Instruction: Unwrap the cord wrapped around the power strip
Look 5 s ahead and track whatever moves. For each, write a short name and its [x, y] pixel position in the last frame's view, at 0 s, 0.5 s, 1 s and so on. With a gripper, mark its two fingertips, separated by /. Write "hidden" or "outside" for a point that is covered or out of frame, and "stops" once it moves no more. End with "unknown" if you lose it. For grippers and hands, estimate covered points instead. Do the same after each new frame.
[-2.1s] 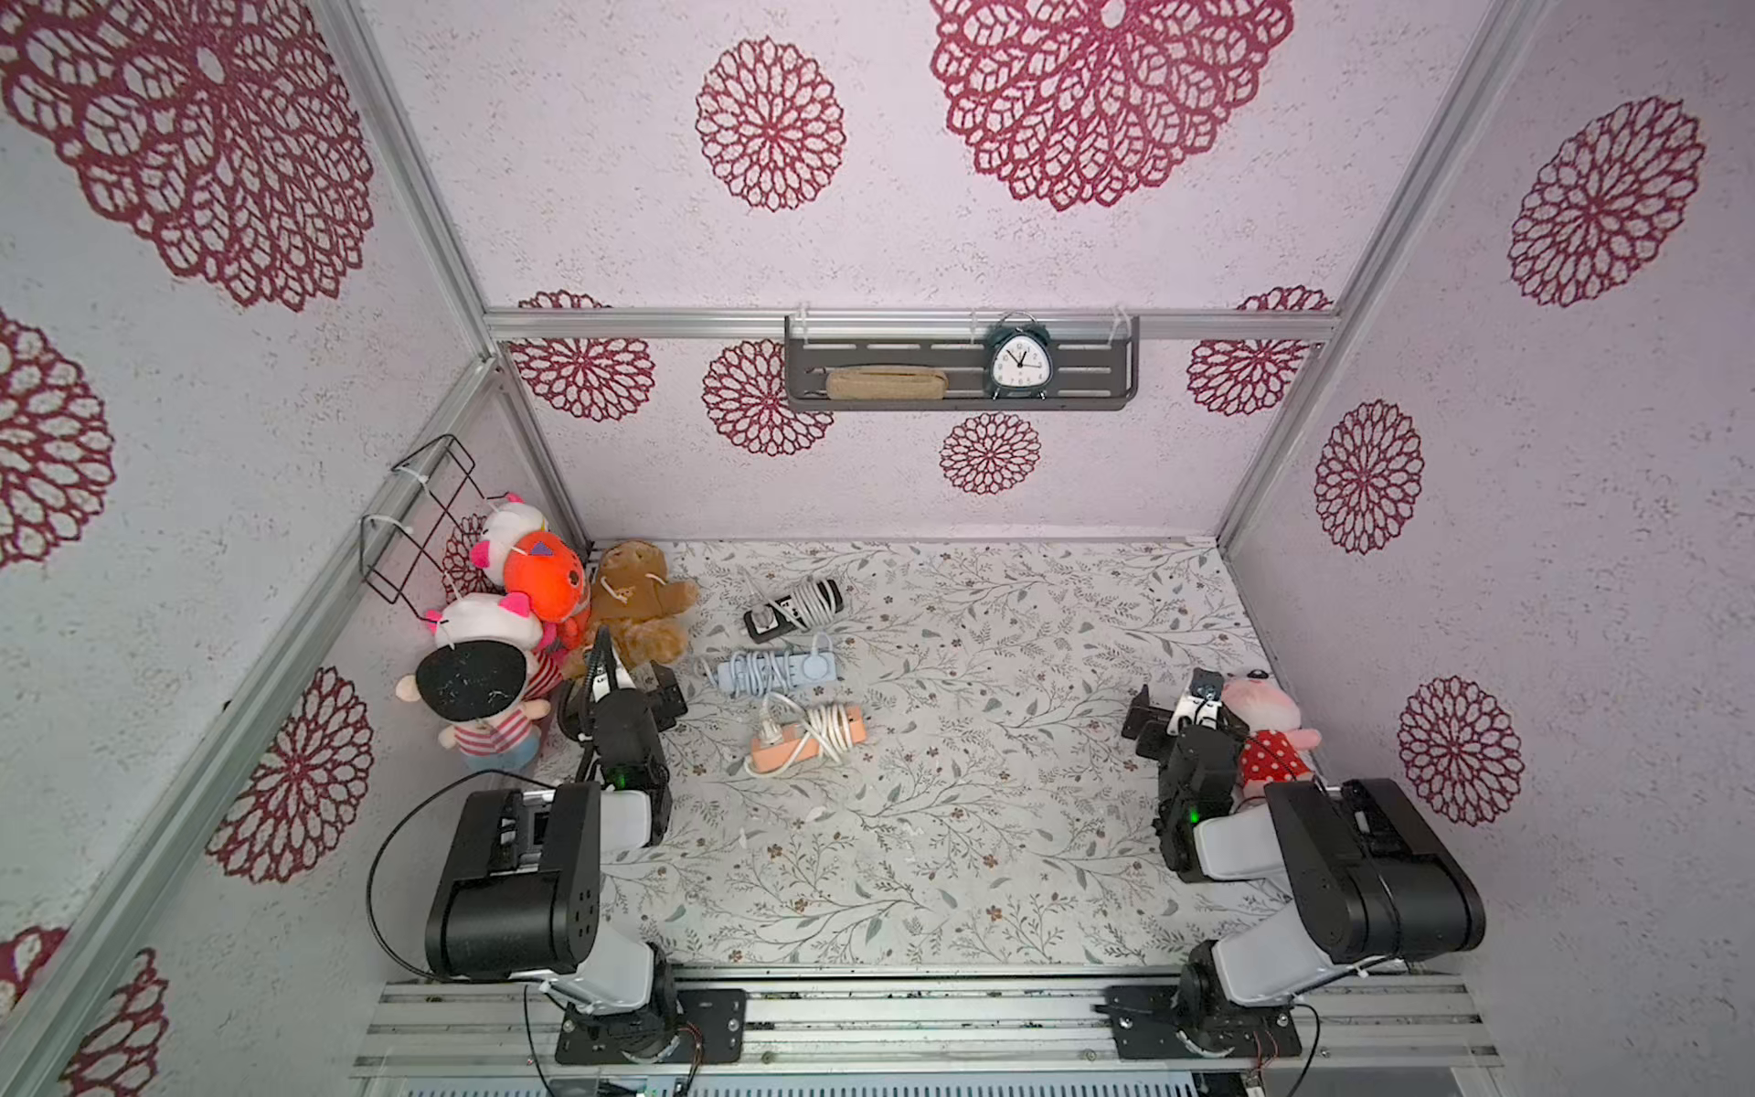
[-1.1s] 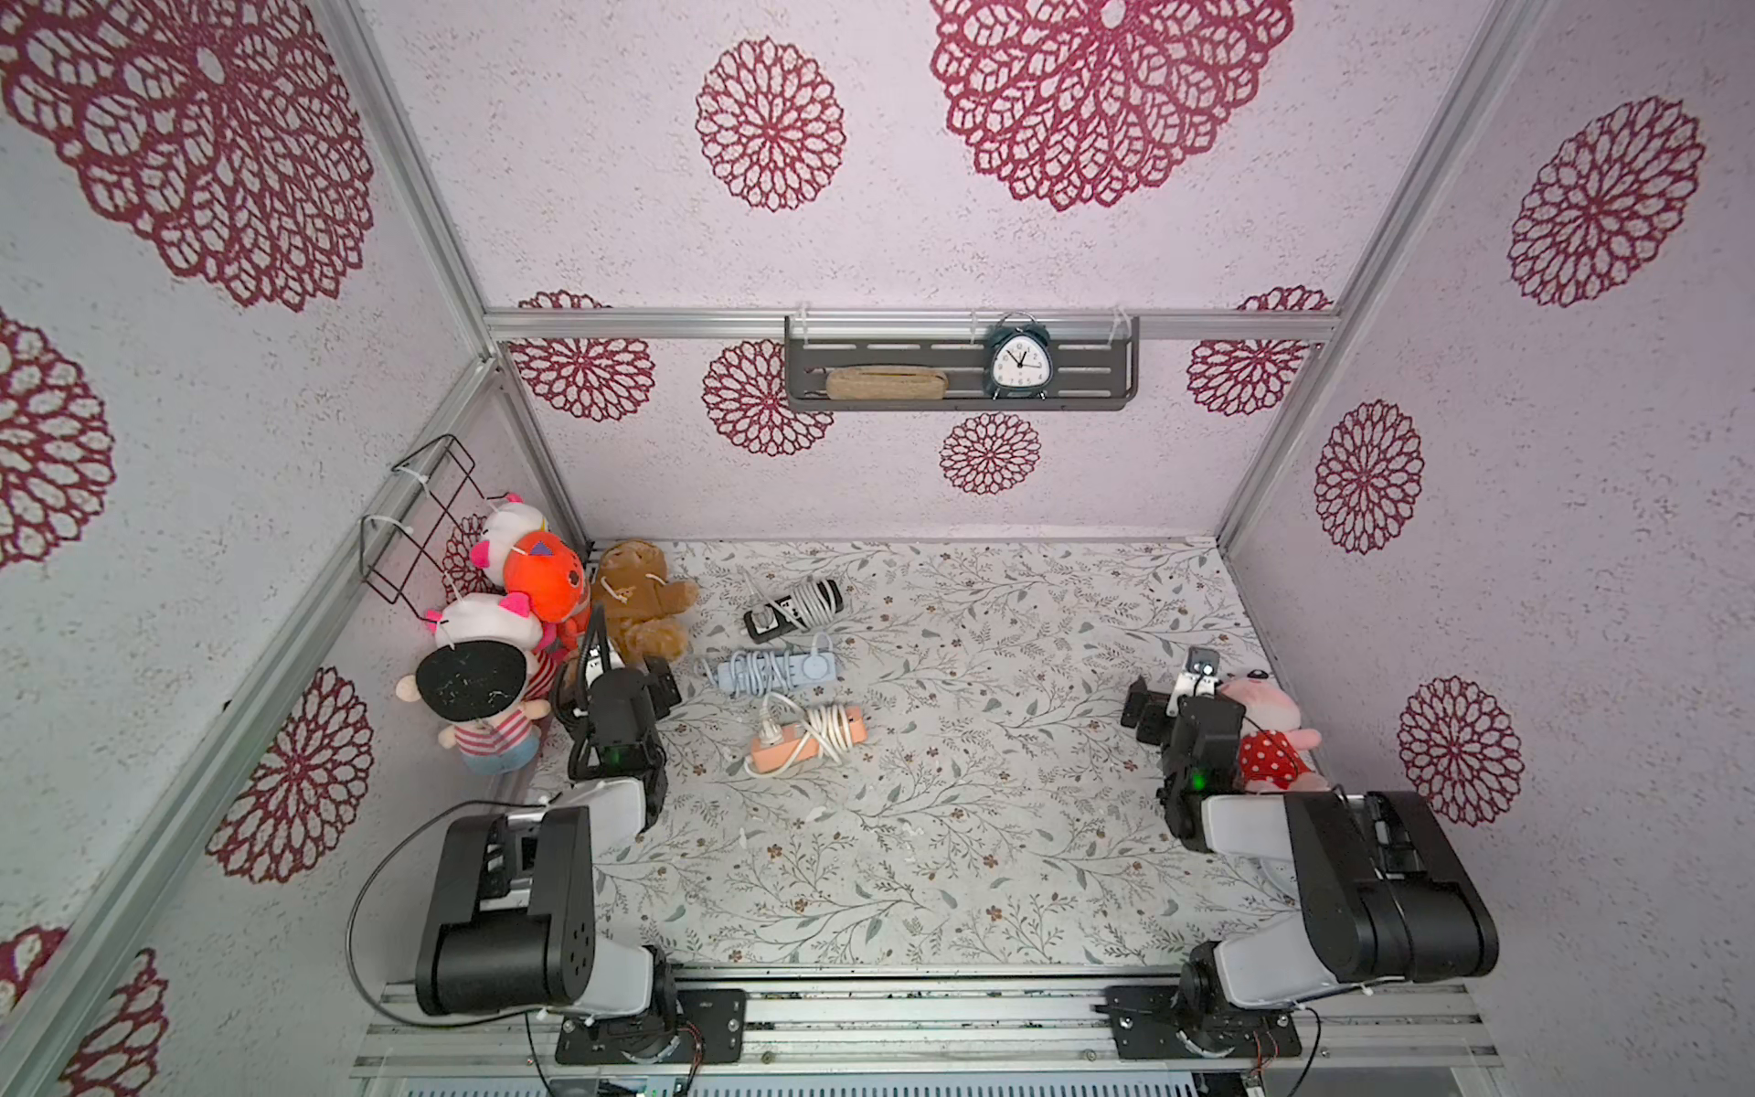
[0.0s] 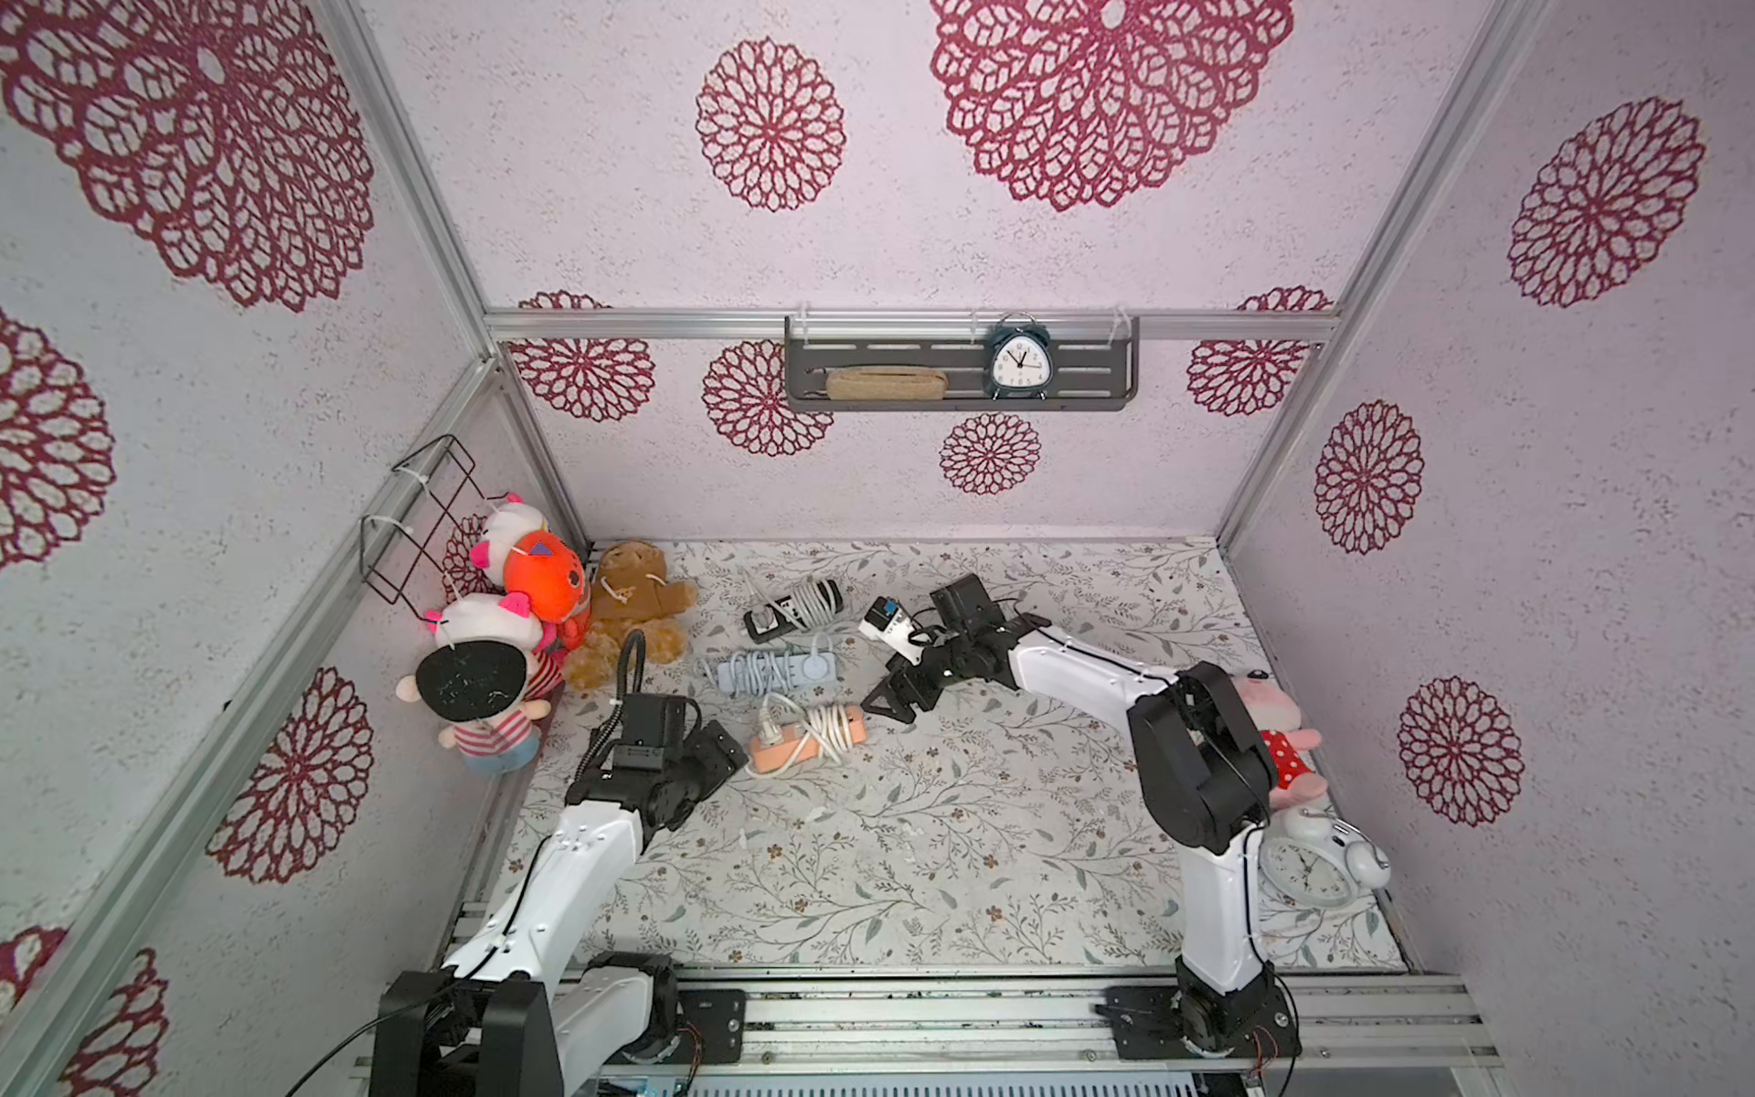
orange power strip: [809, 740] [809, 743] [818, 751] [815, 748] [807, 744] [810, 736] [827, 725] [877, 706] [889, 713] stops
white power cord: [809, 730] [803, 732] [813, 739] [812, 732] [808, 725] [813, 720] [833, 711] [898, 707] [905, 716] stops
robot's left gripper: [695, 790]/[739, 748] [731, 774]/[764, 737] [756, 771]/[800, 726] [778, 782]/[813, 731] [810, 770]/[836, 715] [817, 751]/[834, 719] [819, 743]/[846, 723] [876, 729]/[903, 728] [886, 727]/[910, 729] stops
robot's right gripper: [863, 709]/[886, 671] [835, 746]/[849, 703] [835, 801]/[848, 765] [879, 743]/[916, 710] [942, 748]/[986, 719] [956, 751]/[1002, 723] [971, 738]/[1017, 703] [972, 706]/[999, 668] [938, 703]/[961, 666] [915, 694]/[935, 659] [913, 691]/[924, 672]

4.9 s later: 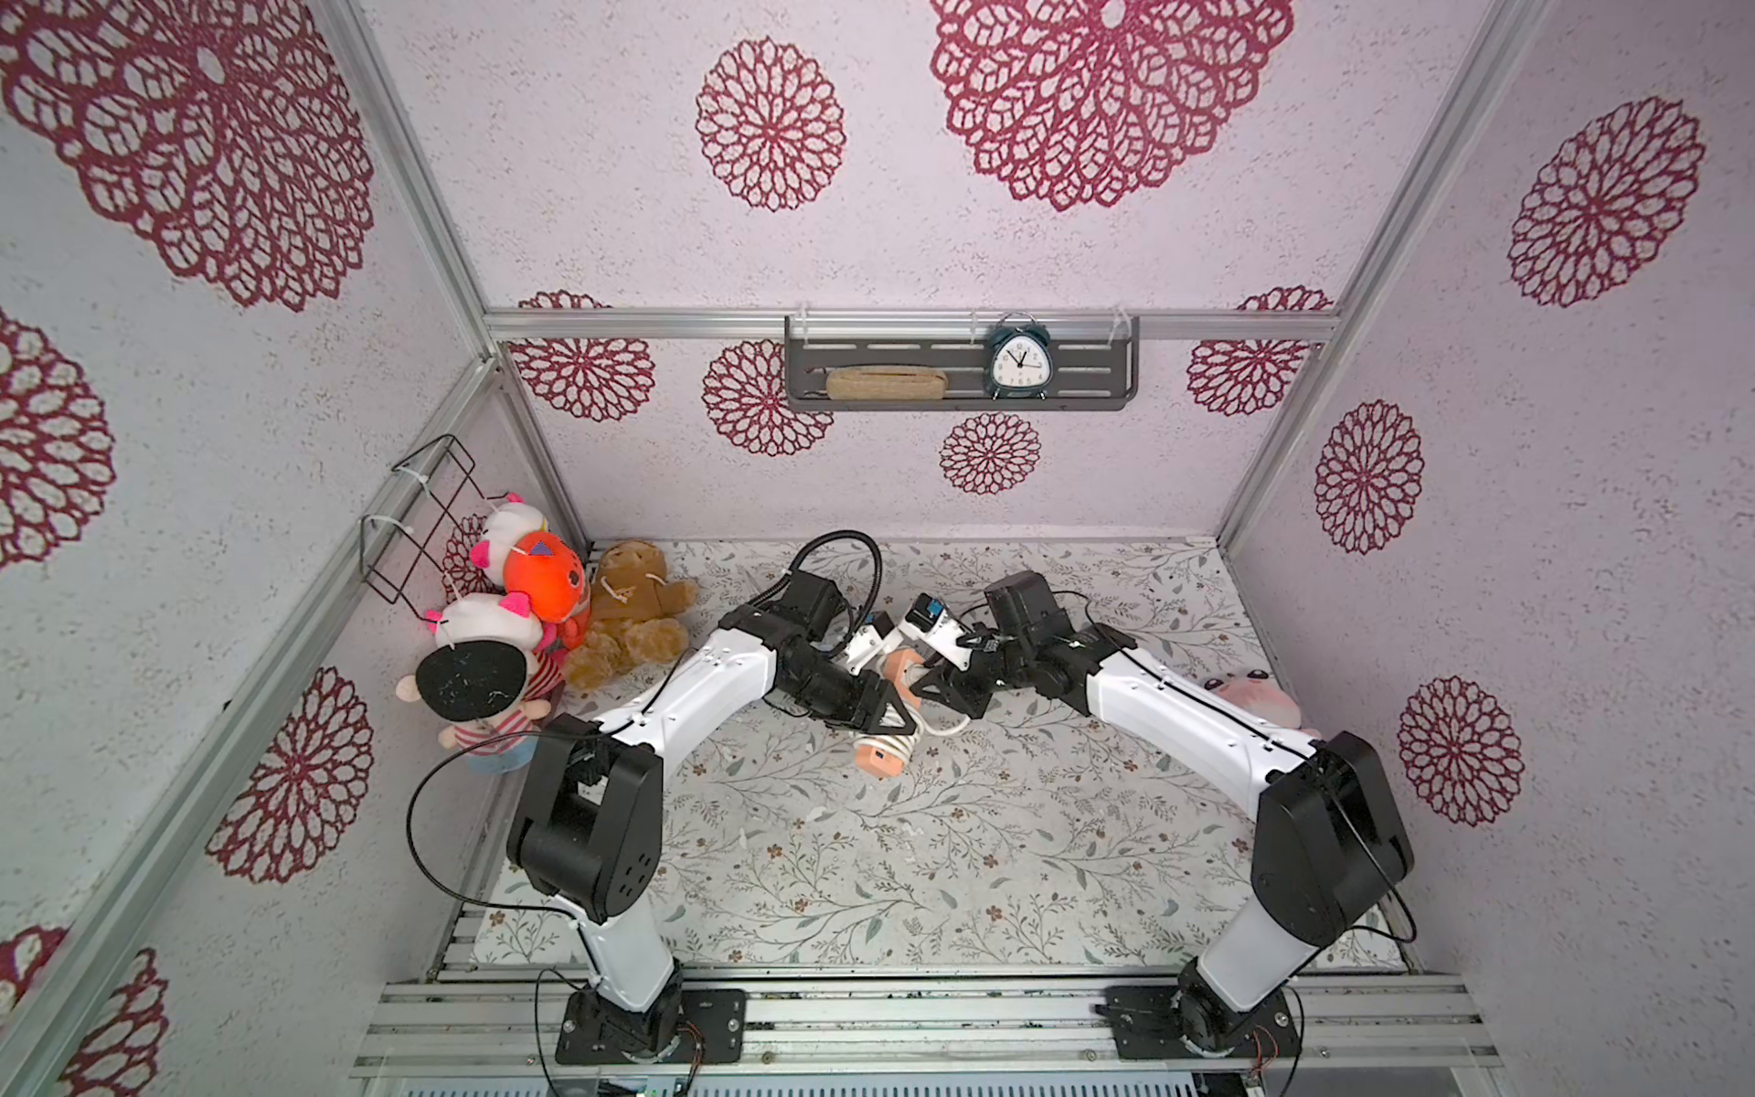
robot's left gripper: [891, 728]/[914, 731] [897, 725]/[920, 723] [899, 717]/[924, 716] [900, 724]/[924, 723] [851, 720]/[881, 718] [830, 730]/[860, 727] [863, 728]/[890, 731] [876, 729]/[902, 735] [876, 730]/[903, 735] [893, 728]/[918, 727] [892, 717]/[921, 722]
robot's right gripper: [913, 690]/[924, 671] [920, 689]/[931, 671] [931, 677]/[942, 663] [935, 681]/[945, 666] [951, 667]/[959, 654] [945, 657]/[959, 634] [911, 689]/[921, 667] [902, 699]/[915, 672] [903, 694]/[911, 677] [920, 692]/[929, 674] [932, 682]/[942, 666]

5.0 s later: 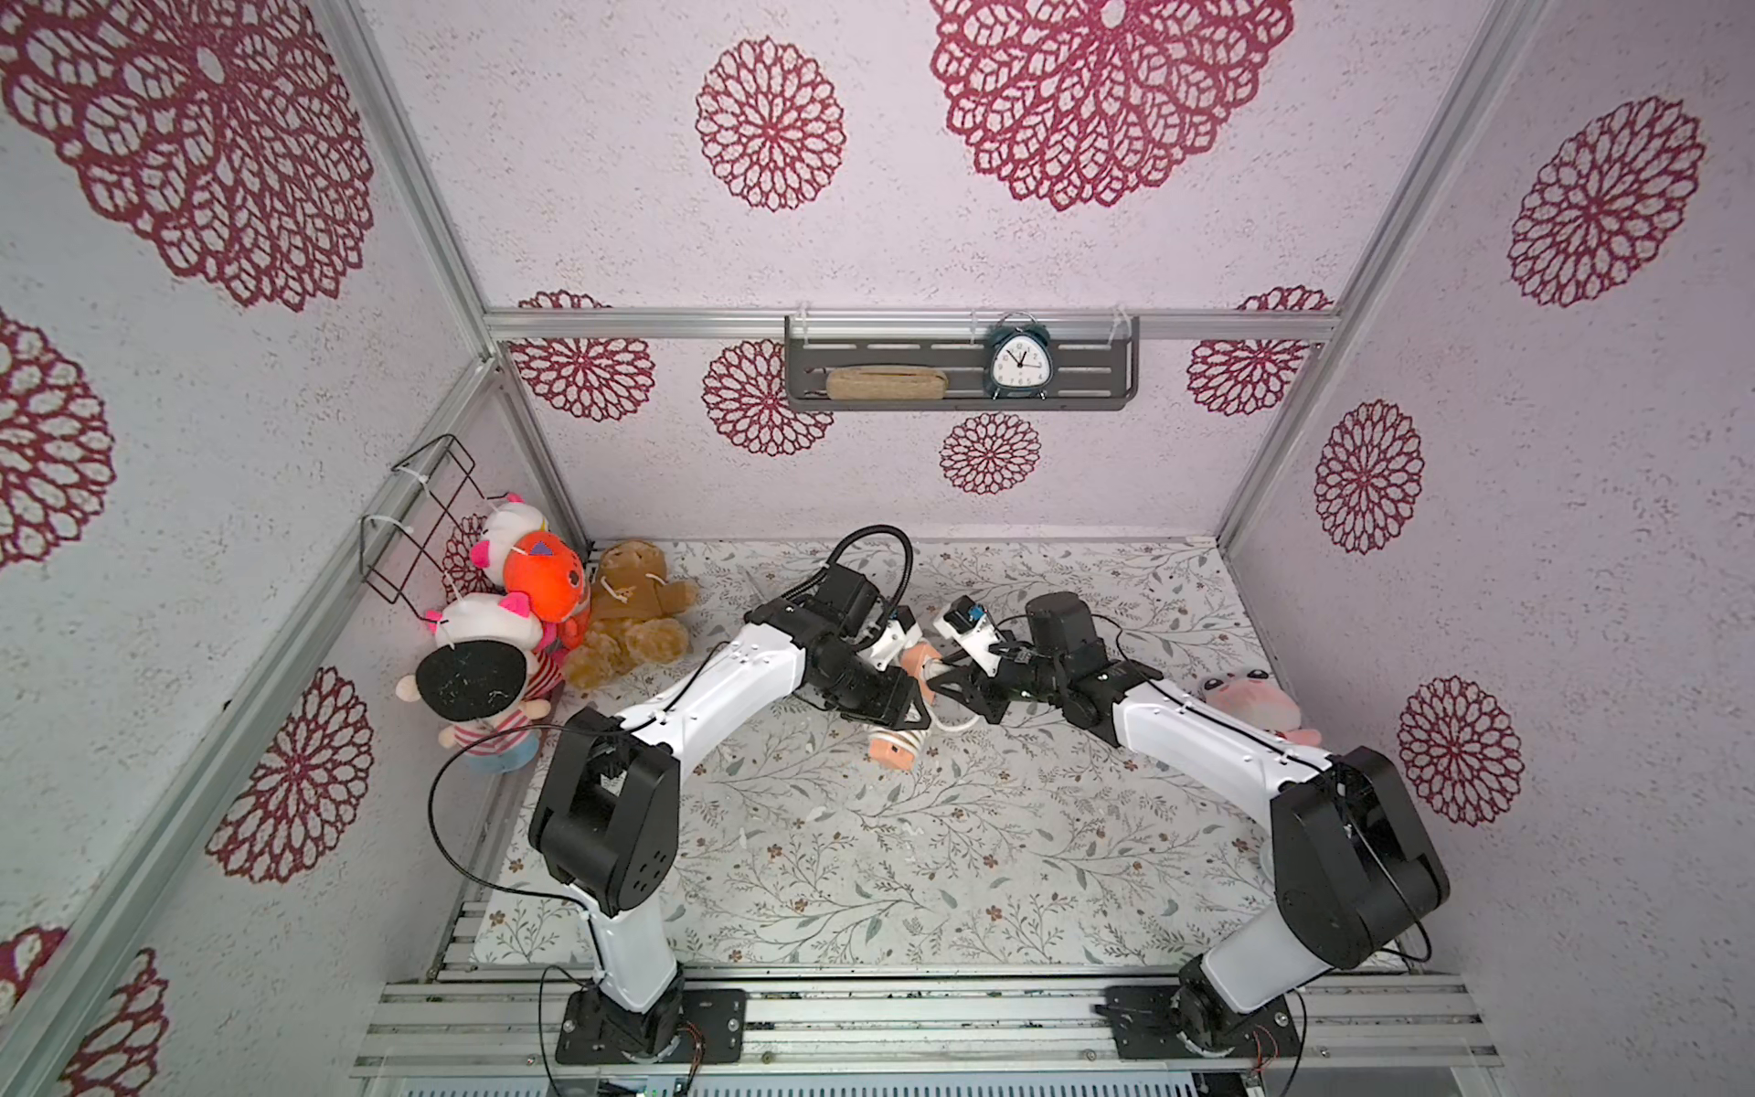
orange power strip: [902, 705] [908, 703] [891, 700] [848, 709] [847, 710] [867, 716] [867, 716] [867, 716] [888, 719] [905, 713] [891, 717]
white power cord: [919, 716] [923, 713] [906, 711] [866, 718] [867, 716] [888, 721] [888, 721] [888, 724] [908, 724] stops
robot's left gripper: [892, 717]/[921, 722] [898, 716]/[924, 718] [893, 712]/[924, 719] [803, 732]/[835, 729] [848, 723]/[877, 727] [862, 729]/[890, 736] [863, 729]/[891, 736] [861, 731]/[889, 738] [880, 733]/[905, 733] [892, 728]/[917, 727] [899, 727]/[917, 721]
robot's right gripper: [932, 682]/[942, 666] [939, 677]/[949, 661] [941, 677]/[951, 660] [962, 623]/[964, 621] [927, 691]/[942, 665] [915, 693]/[928, 674] [905, 703]/[917, 681] [906, 703]/[912, 692] [925, 699]/[932, 687] [944, 689]/[952, 679] [946, 684]/[953, 674]

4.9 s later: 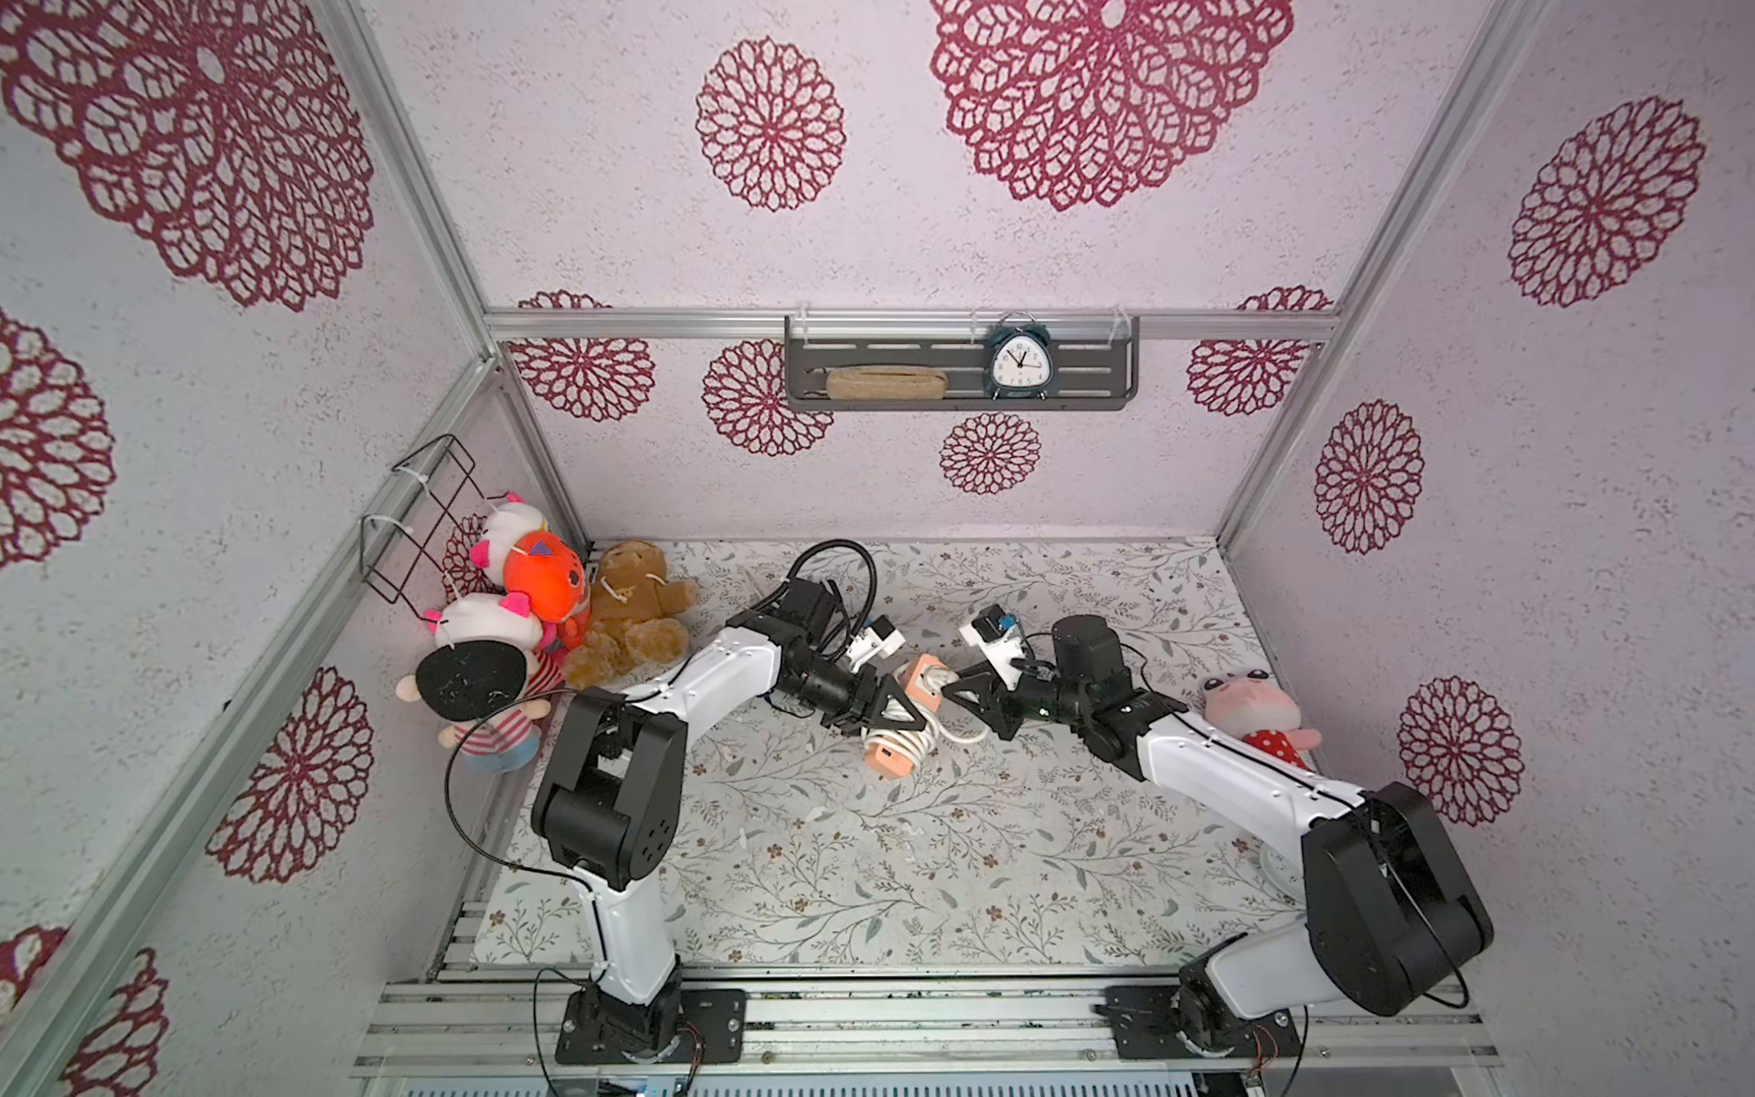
orange power strip: [908, 716] [825, 721] [847, 653] [880, 650] [888, 617] [912, 609] [927, 614] [929, 621] [926, 633] [920, 651] [920, 656]
white power cord: [924, 721] [861, 699] [883, 650] [899, 655] [899, 634] [928, 626] [938, 631] [941, 639] [940, 652] [934, 663] [931, 670]
robot's left gripper: [899, 732]/[917, 726] [824, 743]/[854, 737] [845, 668]/[872, 662] [877, 666]/[904, 661] [888, 631]/[915, 624] [915, 625]/[938, 615] [931, 627]/[954, 616] [931, 635]/[961, 624] [884, 627]/[931, 613] [876, 629]/[910, 613] [894, 626]/[908, 617]
robot's right gripper: [946, 688]/[953, 679] [940, 655]/[948, 643] [960, 640]/[970, 633] [955, 649]/[999, 641] [963, 655]/[998, 660] [930, 660]/[964, 654] [921, 675]/[959, 655] [930, 680]/[957, 663] [936, 694]/[959, 670] [937, 711]/[954, 682] [931, 708]/[945, 678]

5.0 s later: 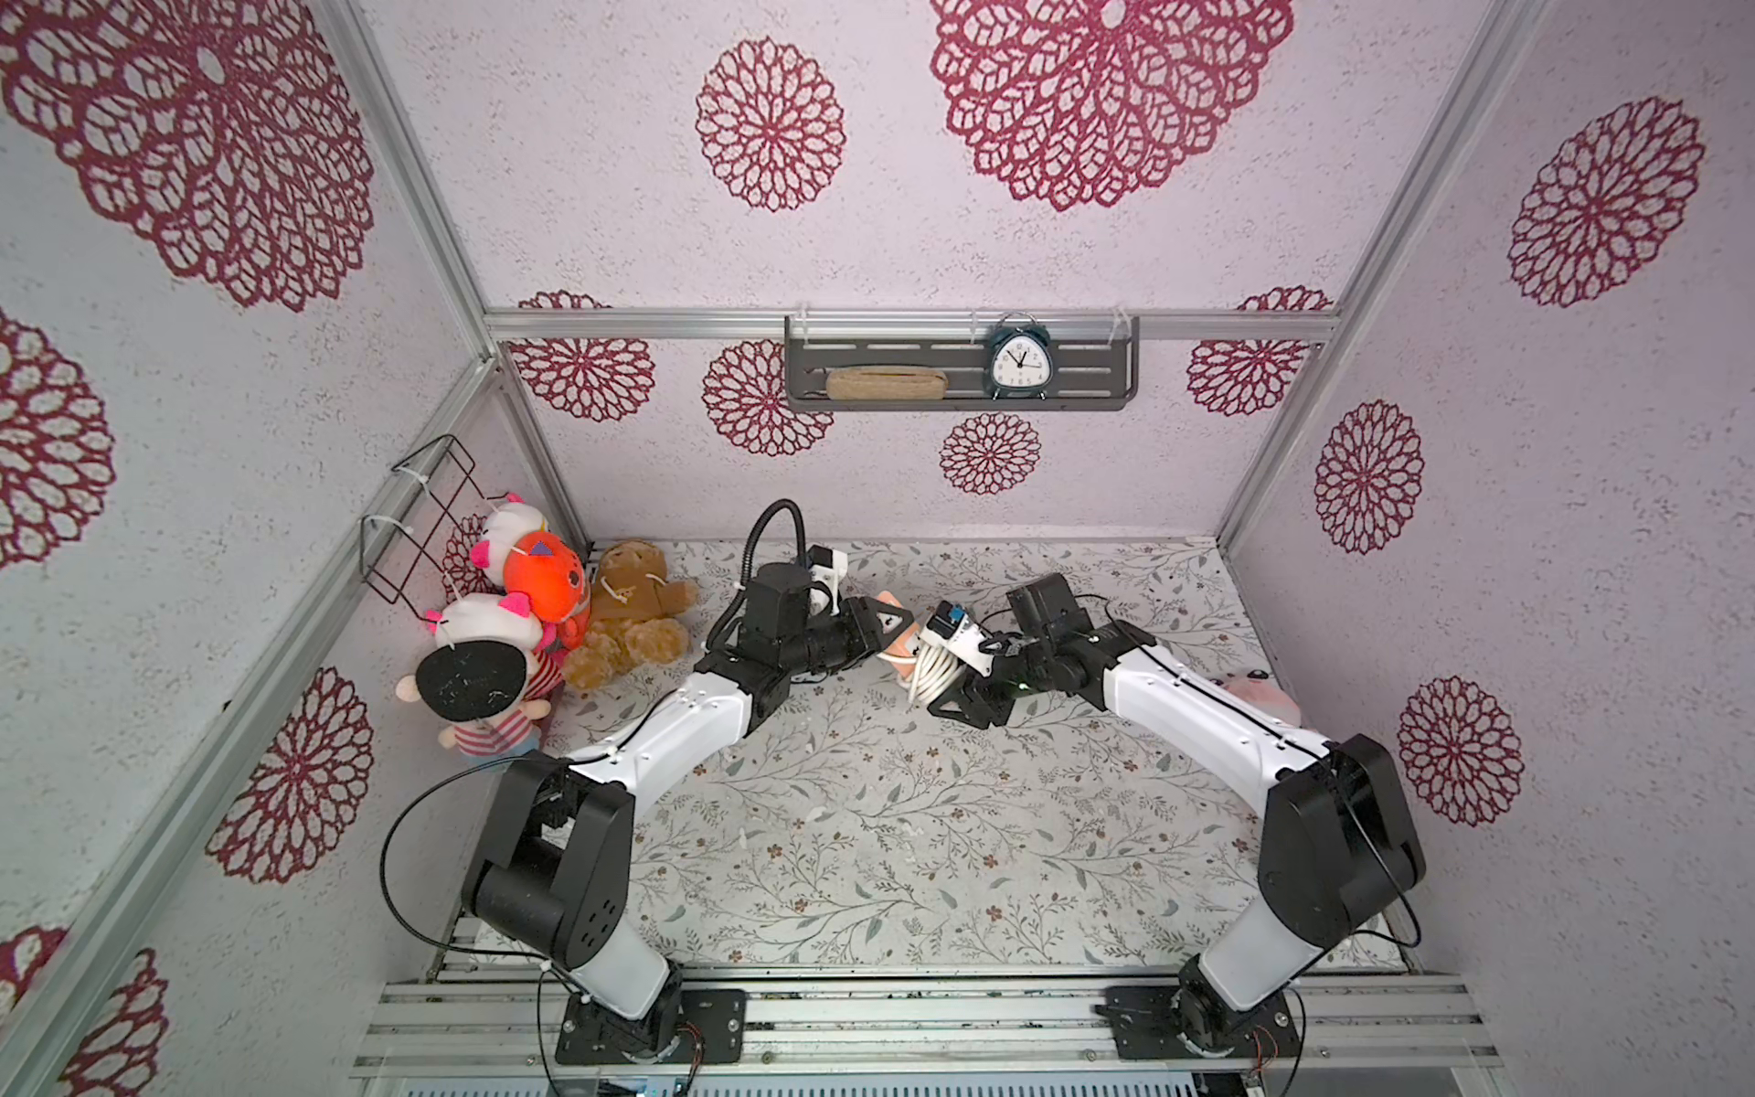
orange power strip: [921, 655] [897, 662] [902, 670] [903, 676] [885, 676] [865, 618] [856, 669] [838, 646] [808, 616] [827, 620] [856, 622]
white power cord: [932, 669] [911, 676] [913, 689] [915, 691] [910, 686] [907, 640] [903, 670] [895, 657] [884, 643] [898, 658] [912, 660]
robot's left gripper: [895, 627]/[909, 617] [877, 639]/[891, 629] [892, 642]/[905, 634] [896, 649]/[908, 640] [864, 659]/[876, 648] [839, 595]/[844, 581] [837, 655]/[844, 642] [814, 636]/[821, 621] [782, 608]/[782, 592] [799, 610]/[802, 594] [836, 610]/[839, 593]
robot's right gripper: [931, 709]/[946, 679] [952, 675]/[975, 631] [964, 702]/[983, 668] [922, 690]/[934, 665] [935, 662]/[938, 658] [953, 682]/[957, 678] [970, 621]/[974, 618] [1008, 656]/[1013, 653] [1070, 721]/[1075, 720] [1029, 750]/[1076, 730] [944, 704]/[980, 664]

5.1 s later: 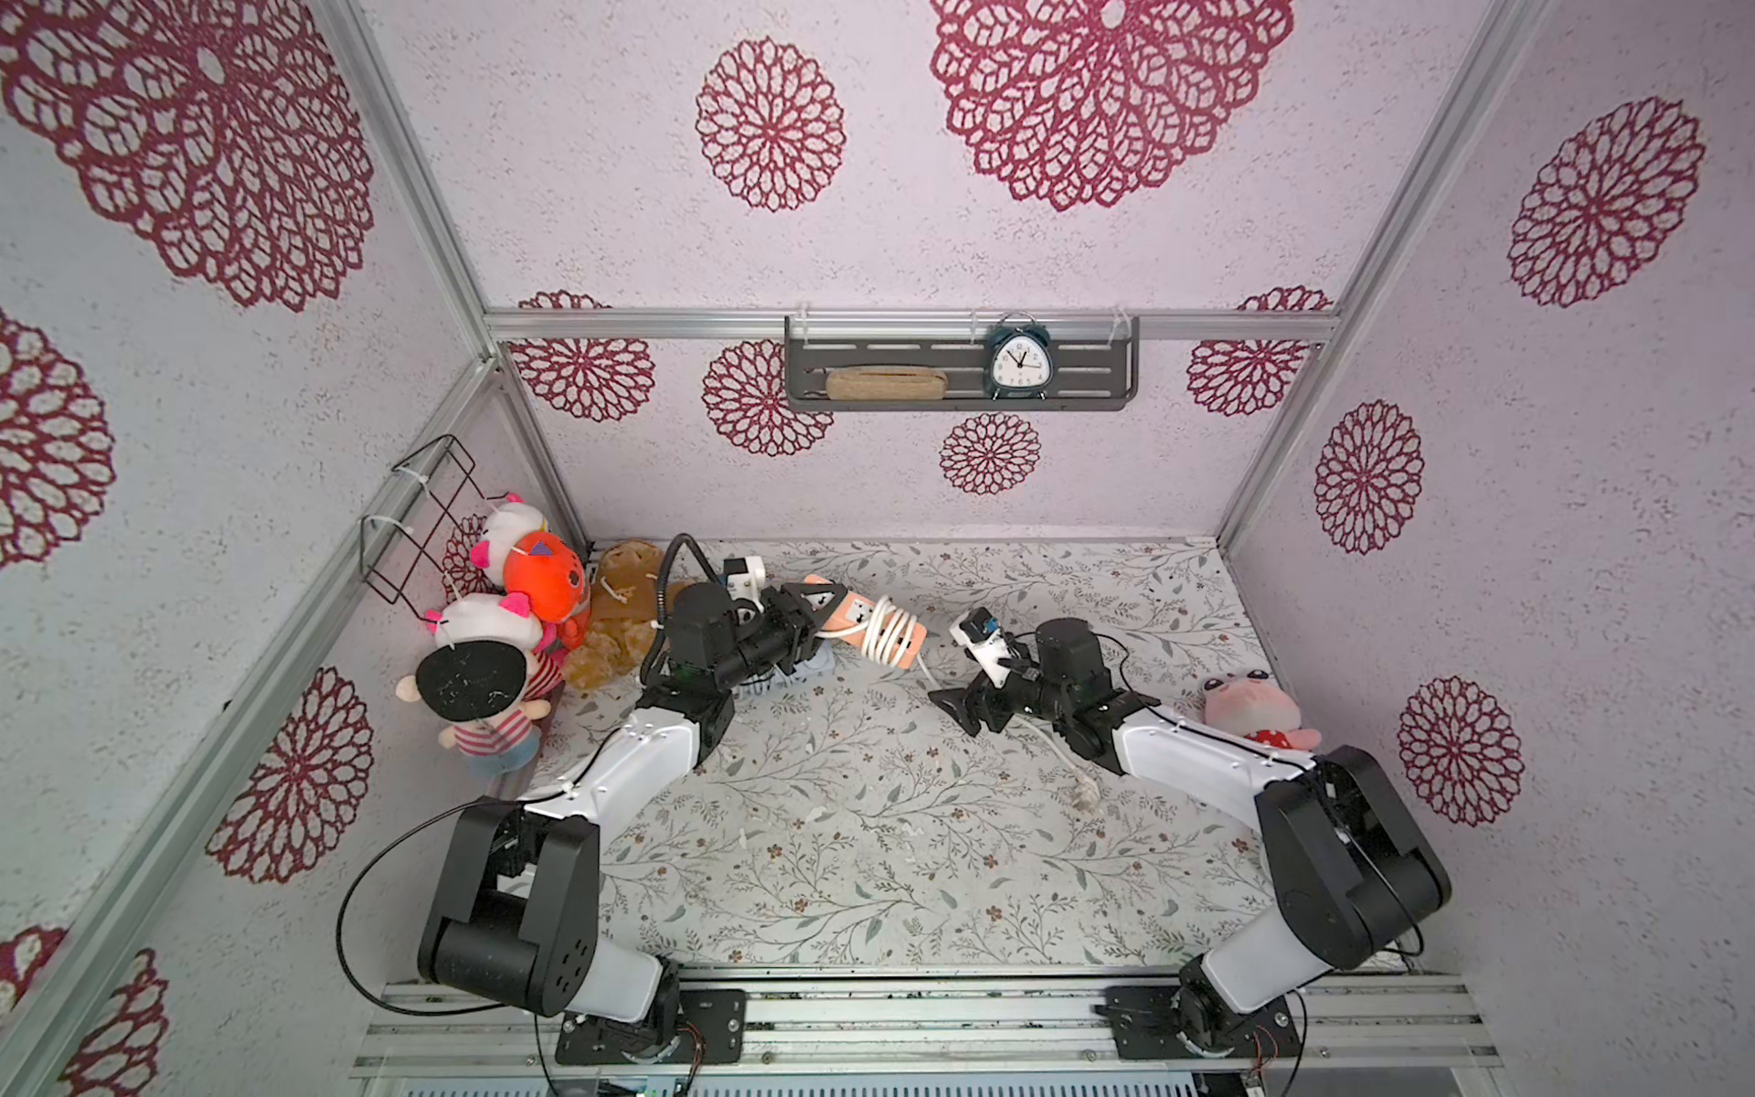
orange power strip: [864, 623] [875, 625] [880, 634] [883, 669] [890, 655] [894, 661] [887, 661] [871, 649] [855, 636] [838, 663] [788, 645]
white power cord: [916, 661] [921, 664] [927, 675] [932, 705] [932, 690] [935, 695] [936, 696] [938, 687] stops
robot's left gripper: [841, 607]/[845, 590] [855, 607]/[859, 591] [863, 613]/[867, 598] [872, 649]/[876, 635] [879, 633]/[882, 618] [887, 641]/[890, 626] [888, 648]/[892, 634] [864, 649]/[871, 635] [841, 592]/[842, 576] [820, 648]/[821, 633] [755, 645]/[757, 628]
robot's right gripper: [931, 696]/[966, 654] [907, 653]/[942, 612] [910, 642]/[918, 631] [948, 630]/[949, 628] [913, 710]/[928, 664] [896, 687]/[913, 642] [900, 667]/[903, 658] [946, 656]/[948, 651] [956, 704]/[959, 701] [967, 620]/[970, 619] [1004, 625]/[1008, 623]

